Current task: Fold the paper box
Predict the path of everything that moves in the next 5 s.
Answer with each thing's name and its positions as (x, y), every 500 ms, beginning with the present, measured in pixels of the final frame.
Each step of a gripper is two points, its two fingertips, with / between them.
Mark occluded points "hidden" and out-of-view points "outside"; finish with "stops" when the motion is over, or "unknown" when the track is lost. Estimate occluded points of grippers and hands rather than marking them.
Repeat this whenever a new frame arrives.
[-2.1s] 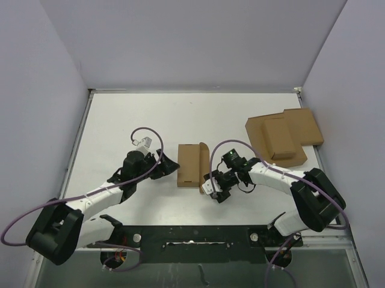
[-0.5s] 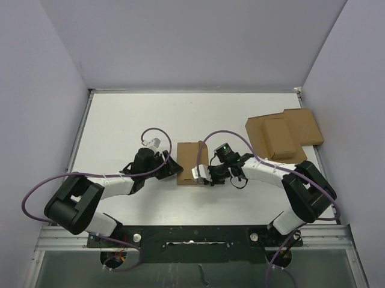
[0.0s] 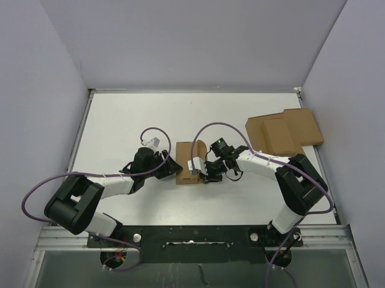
brown paper box: (191, 163) (191, 163) (191, 163) (192, 163) (193, 163) (193, 163) (193, 163) (193, 163) (193, 163) (194, 167) (196, 175)
robot's left gripper: (174, 171)/(181, 168) (174, 171)/(181, 168) (174, 171)/(181, 168) (175, 170)/(182, 168) (172, 168)/(182, 165) (166, 160)/(177, 158) (164, 168)/(175, 166) (165, 168)/(173, 166) (167, 192)/(171, 191) (171, 187)/(176, 185) (167, 179)/(172, 178)
robot's right gripper: (204, 182)/(204, 181) (204, 182)/(204, 180) (203, 181)/(203, 180) (201, 183)/(200, 181) (200, 184)/(199, 180) (206, 173)/(206, 168) (215, 148)/(216, 144) (211, 136)/(211, 134) (201, 141)/(201, 140) (205, 151)/(205, 150) (216, 166)/(216, 165)

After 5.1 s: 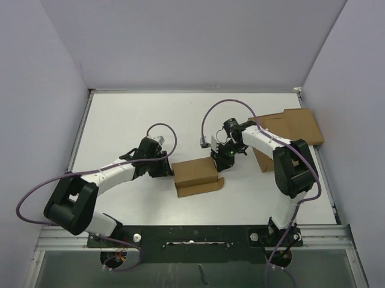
brown paper box: (196, 176) (198, 172) (199, 171) stops
robot's left gripper: (167, 175)/(172, 174) (179, 153)/(184, 153) (163, 143)/(169, 143) (184, 182)/(190, 189) (201, 197)/(205, 211) (210, 191)/(215, 203) (210, 191)/(215, 201) (209, 191)/(214, 199) (208, 190)/(213, 197) (209, 190)/(212, 194) (210, 190)/(211, 192)
robot's right gripper: (218, 171)/(218, 170) (221, 182)/(221, 181) (222, 176)/(222, 171) (216, 158)/(216, 150) (217, 163)/(219, 156) (217, 164)/(220, 158) (216, 165)/(219, 160) stops

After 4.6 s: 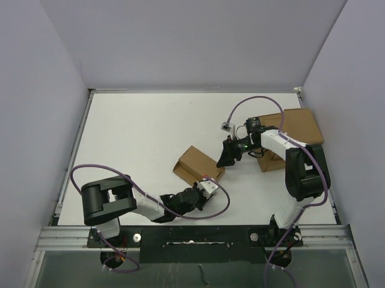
brown paper box: (199, 169) (198, 168) (198, 167) (198, 167) (197, 166) (197, 166) (196, 165) stops
robot's left gripper: (210, 190)/(212, 193) (210, 190)/(211, 192) (209, 189)/(210, 190) (209, 188)/(210, 188) (207, 187)/(207, 188) (206, 187)/(207, 187) (206, 185)/(207, 186) (207, 184)/(207, 185) (203, 182)/(204, 183) stops

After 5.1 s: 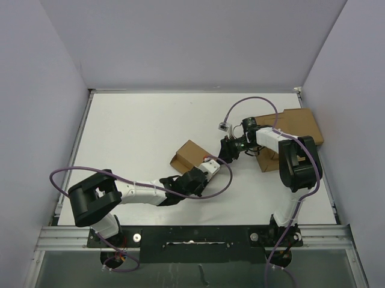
robot's left gripper: (205, 180)/(205, 181) (202, 180)/(203, 181) (203, 178)/(204, 178) (203, 178)/(204, 179) (203, 173)/(208, 176) (178, 166)/(197, 170) (161, 173)/(178, 167) (164, 168)/(177, 158) (173, 160)/(178, 155) (175, 158)/(178, 154) (169, 162)/(181, 152)
robot's right gripper: (215, 165)/(218, 162) (215, 165)/(217, 162) (214, 166)/(217, 163) (214, 167)/(216, 164) (213, 169)/(215, 167) (213, 170)/(215, 168) (213, 170)/(215, 168) (212, 171)/(215, 169) stops

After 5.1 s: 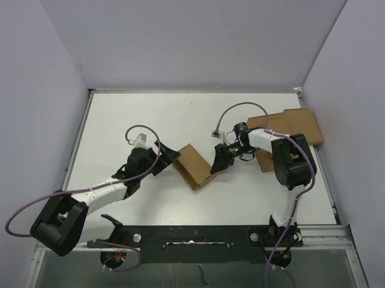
robot's left gripper: (167, 163)/(180, 154) (181, 190)/(194, 183) (188, 188)/(198, 180) (193, 186)/(200, 179) (196, 184)/(198, 182) (195, 187)/(201, 182) (196, 183)/(198, 182) (188, 175)/(194, 172) (171, 170)/(176, 167) (179, 166)/(183, 164) (167, 171)/(170, 170)
robot's right gripper: (211, 173)/(213, 171) (211, 173)/(213, 171) (211, 173)/(213, 171) (211, 173)/(213, 171) (210, 173)/(212, 171) (210, 173)/(212, 171) (210, 173)/(212, 171) (210, 173)/(212, 170) (210, 173)/(212, 171) (210, 173)/(212, 170) (216, 162)/(218, 158)

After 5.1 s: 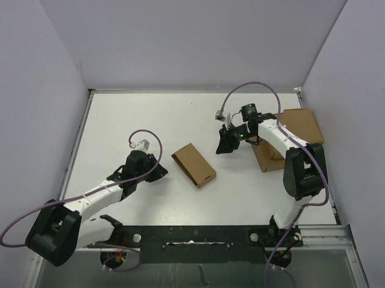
brown paper box: (194, 165) (194, 165) (195, 168) (195, 170) (195, 170) (199, 170) (199, 170) (199, 170) (200, 170) stops
robot's left gripper: (165, 171)/(167, 171) (172, 163)/(172, 162) (180, 159)/(181, 159) (173, 155)/(175, 155) (181, 152)/(182, 152) (171, 158)/(174, 158) (177, 192)/(178, 193) (189, 189)/(190, 189) (189, 188)/(190, 189) (193, 185)/(193, 185) (185, 186)/(186, 186)
robot's right gripper: (216, 153)/(217, 150) (203, 153)/(203, 152) (206, 159)/(207, 158) (211, 152)/(212, 151) (205, 152)/(205, 151) (214, 155)/(215, 153) (222, 182)/(221, 179) (219, 184)/(219, 183) (217, 186)/(216, 185) (218, 186)/(218, 185) (220, 179)/(220, 178)

